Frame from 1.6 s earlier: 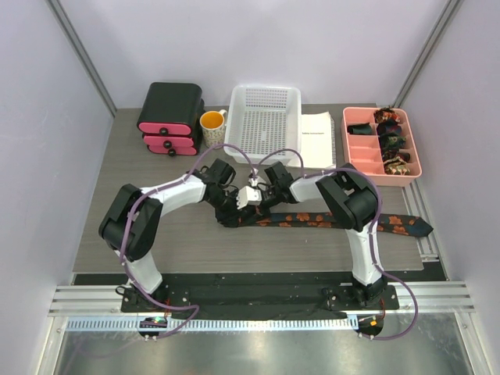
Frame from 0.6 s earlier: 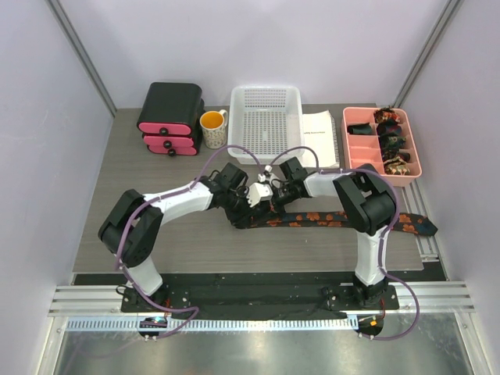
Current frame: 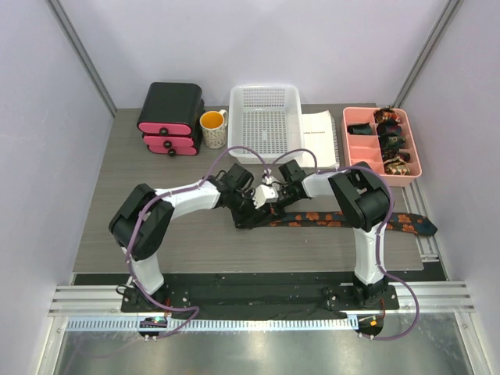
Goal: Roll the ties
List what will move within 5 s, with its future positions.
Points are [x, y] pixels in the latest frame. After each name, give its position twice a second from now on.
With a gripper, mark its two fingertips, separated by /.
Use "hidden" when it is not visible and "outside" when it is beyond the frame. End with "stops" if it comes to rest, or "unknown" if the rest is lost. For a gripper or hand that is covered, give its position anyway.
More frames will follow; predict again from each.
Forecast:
robot's left gripper: [252, 220]/[254, 227] [257, 218]/[258, 221] [260, 219]/[261, 222] stops
robot's right gripper: [255, 224]/[256, 224] [261, 214]/[266, 217] [262, 210]/[267, 212] [260, 211]/[263, 213] [263, 212]/[263, 212] [264, 211]/[266, 212] [261, 212]/[265, 215] [262, 214]/[263, 214] [274, 217]/[274, 217] [268, 214]/[273, 217] [266, 218]/[268, 219]

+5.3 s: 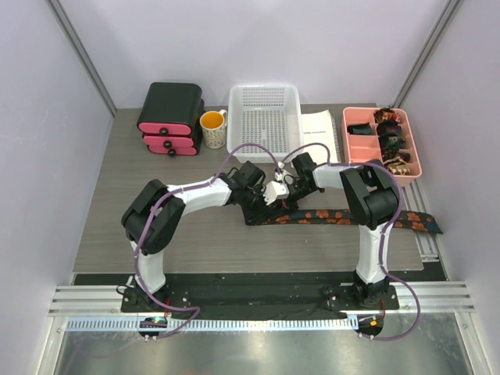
robot's left gripper: [261, 216]/[263, 222] [238, 212]/[242, 223] [247, 213]/[248, 218] [263, 216]/[264, 220] [263, 217]/[264, 220] [264, 217]/[265, 220] [256, 214]/[260, 228] [257, 212]/[261, 233] [262, 218]/[262, 221] [259, 218]/[259, 220] [253, 199]/[256, 224]

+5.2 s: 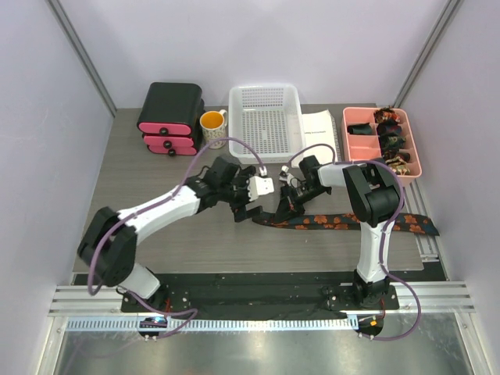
robot's left gripper: [252, 188]/[256, 215] [261, 200]/[262, 225] [267, 209]/[268, 228] [267, 216]/[267, 223] [266, 218]/[266, 222] [261, 214]/[262, 225] [258, 214]/[259, 227] [263, 213]/[263, 220] [265, 216]/[265, 221] [269, 216]/[270, 220] [276, 213]/[276, 217]
robot's right gripper: [275, 222]/[275, 222] [275, 222]/[275, 222] [275, 222]/[275, 222] [273, 222]/[275, 222] [272, 217]/[276, 220] [278, 219]/[278, 220] [278, 220]/[278, 220] [265, 222]/[265, 222] [261, 221]/[261, 221] [270, 216]/[274, 218] [277, 206]/[282, 210]

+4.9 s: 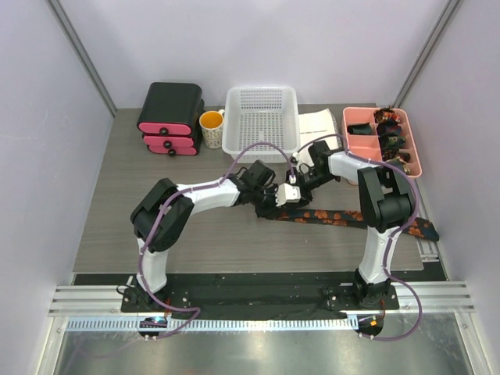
robot's left gripper: [276, 213]/[276, 217] [276, 212]/[276, 217] [272, 216]/[273, 226] [258, 213]/[261, 232] [273, 210]/[274, 227] [273, 216]/[273, 223] [263, 217]/[263, 223] [262, 217]/[263, 223] [252, 206]/[258, 223] [269, 210]/[272, 222] [270, 216]/[272, 222]
robot's right gripper: [277, 206]/[282, 210] [277, 209]/[283, 212] [278, 220]/[278, 220] [282, 220]/[282, 220] [283, 220]/[283, 220] [283, 218]/[284, 220] [279, 210]/[284, 216] [270, 216]/[270, 216] stops

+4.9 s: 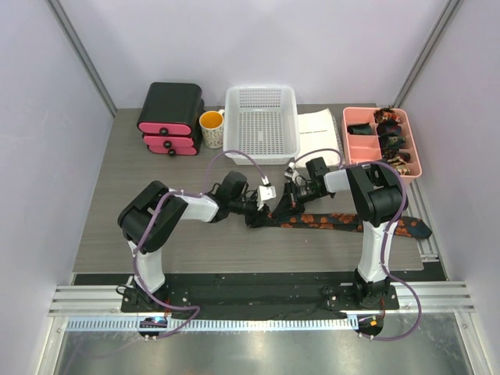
robot's right gripper: [273, 217]/[274, 217] [274, 207]/[281, 212] [270, 212]/[276, 217] [277, 217]/[277, 217] [283, 219]/[284, 219] [284, 219]/[284, 219] [283, 207]/[289, 212] [281, 214]/[281, 214] [285, 218]/[285, 218] [284, 215]/[287, 217] [279, 210]/[284, 214]

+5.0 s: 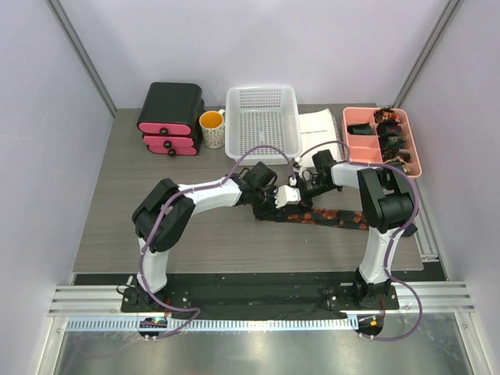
dark tie with orange flowers: [347, 220] [341, 220] [341, 220] [341, 219] [341, 218] [339, 215] [336, 212] [334, 210] [335, 212] [334, 214] [335, 218]
robot's left gripper: [270, 212]/[271, 218] [260, 205]/[265, 221] [272, 209]/[275, 223] [276, 212]/[278, 220] [278, 214]/[279, 221] [280, 213]/[281, 220] [277, 210]/[279, 222] [276, 211]/[280, 226] [281, 207]/[286, 223] [286, 213]/[288, 221] [284, 213]/[285, 221]
robot's right gripper: [278, 211]/[283, 214] [279, 218]/[279, 218] [279, 216]/[279, 217] [278, 217]/[278, 217] [281, 211]/[286, 214] [281, 209]/[285, 212] [284, 212]/[284, 212] [288, 213]/[288, 214] [290, 216]/[291, 216] [287, 217]/[287, 217] [289, 214]/[292, 215]

